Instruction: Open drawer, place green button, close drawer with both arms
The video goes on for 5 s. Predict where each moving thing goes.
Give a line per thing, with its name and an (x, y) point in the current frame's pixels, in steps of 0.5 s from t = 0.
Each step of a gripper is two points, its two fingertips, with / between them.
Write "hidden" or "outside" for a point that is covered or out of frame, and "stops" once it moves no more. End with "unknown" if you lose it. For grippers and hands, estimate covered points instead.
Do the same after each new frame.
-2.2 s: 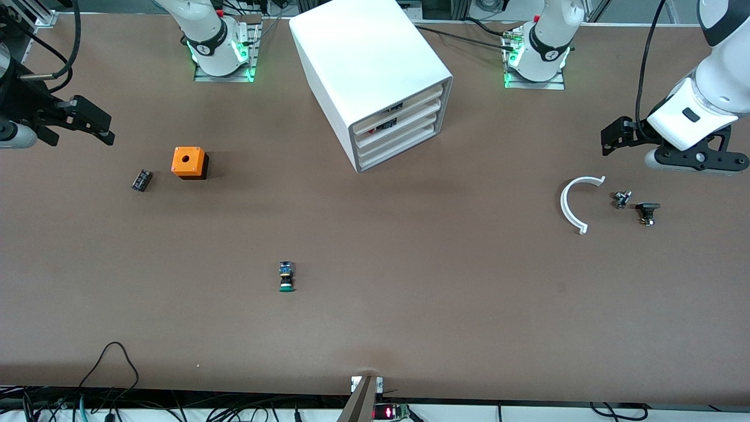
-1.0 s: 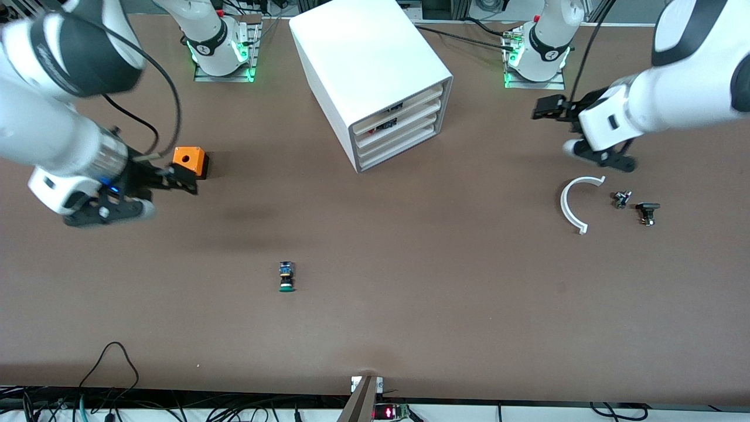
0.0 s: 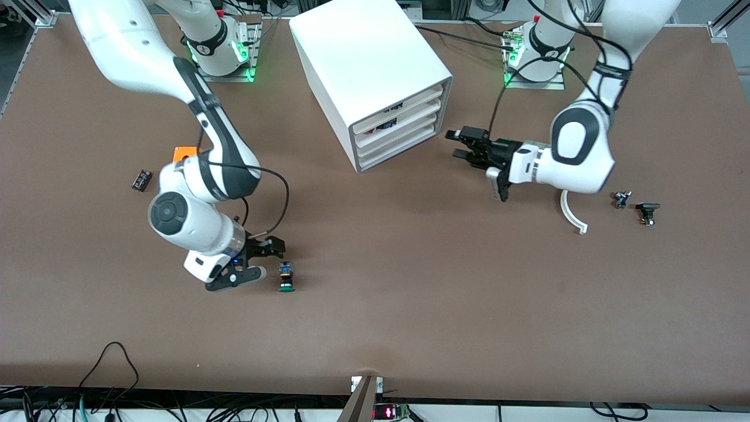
green push button: (286, 277) (286, 277) (287, 278) (289, 280) (291, 282) (293, 275) (313, 254) (348, 229) (386, 205) (409, 199) (413, 195)
white drawer: (383, 117) (383, 117) (383, 117) (384, 118) (388, 123) (403, 146) (410, 157) stops
robot's left gripper: (447, 136)/(454, 153) (425, 135)/(427, 147) (416, 127)/(417, 137) (411, 125)/(411, 129) (416, 135)/(416, 137) (437, 166)/(438, 169) (441, 178)/(442, 180) (454, 187)/(458, 193) (481, 184)/(497, 196) (524, 183)/(555, 191) (570, 197)/(611, 204)
robot's right gripper: (246, 264)/(279, 255) (270, 270)/(300, 261) (280, 269)/(294, 265) (281, 270)/(291, 267) (282, 275)/(293, 271) (287, 261)/(299, 262) (305, 242)/(315, 249) (355, 215)/(363, 225) (399, 188)/(406, 197) (418, 189)/(424, 197) (421, 188)/(428, 198)

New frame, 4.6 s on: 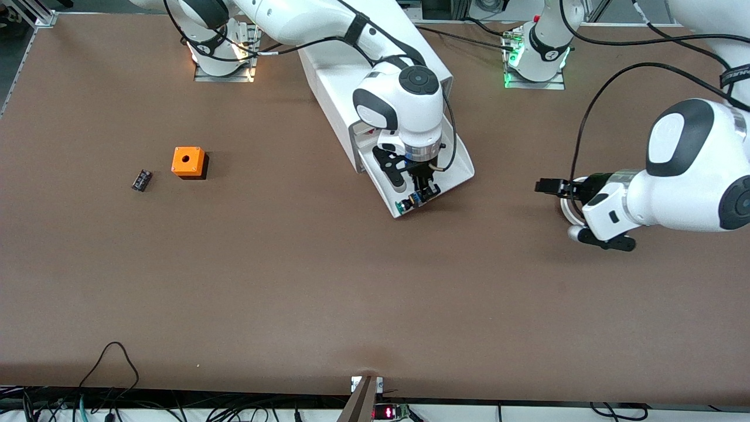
green push button: (411, 202) (414, 193) (410, 188) (410, 188) (410, 188) (410, 188) (410, 188) (408, 186) (397, 169) (388, 152) hidden
white drawer: (414, 162) (414, 162) (414, 162) (414, 162) (414, 162) (414, 162) (414, 162) (412, 160) (402, 144) (392, 128) (384, 118)
robot's left gripper: (536, 187)/(570, 194) (576, 199)/(617, 206) (578, 201)/(620, 205) (549, 226)/(589, 217) (479, 240)/(510, 225) (442, 229)/(471, 215) (427, 221)/(454, 208) (420, 209)/(447, 197) (407, 191)/(435, 181) (395, 173)/(423, 163) (391, 162)/(419, 152)
robot's right gripper: (419, 191)/(425, 200) (421, 187)/(429, 198) (406, 188)/(424, 213) (361, 211)/(387, 235) (286, 234)/(323, 241) (226, 253)/(261, 254) (180, 257)/(215, 260) (132, 237)/(170, 241) (94, 177)/(138, 181) (81, 154)/(126, 158) (77, 160)/(123, 163)

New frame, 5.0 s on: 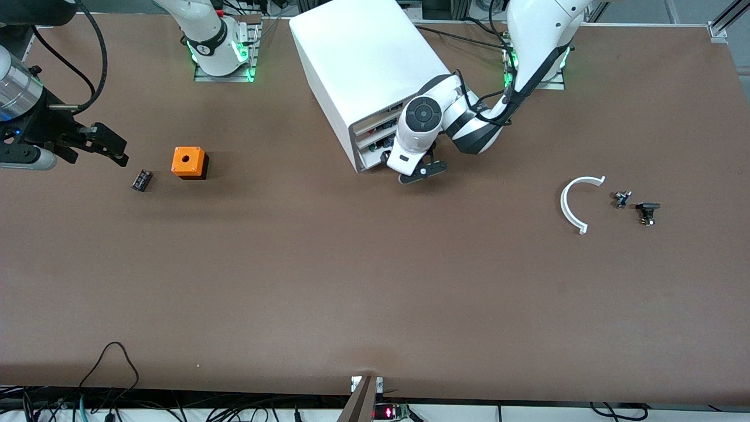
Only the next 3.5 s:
robot's left gripper: (391, 162)/(419, 153) (389, 158)/(417, 149) (386, 152)/(414, 142) (397, 161)/(427, 151) (449, 178)/(486, 174) (522, 184)/(565, 189) (605, 170)/(654, 177) (614, 159)/(663, 165)

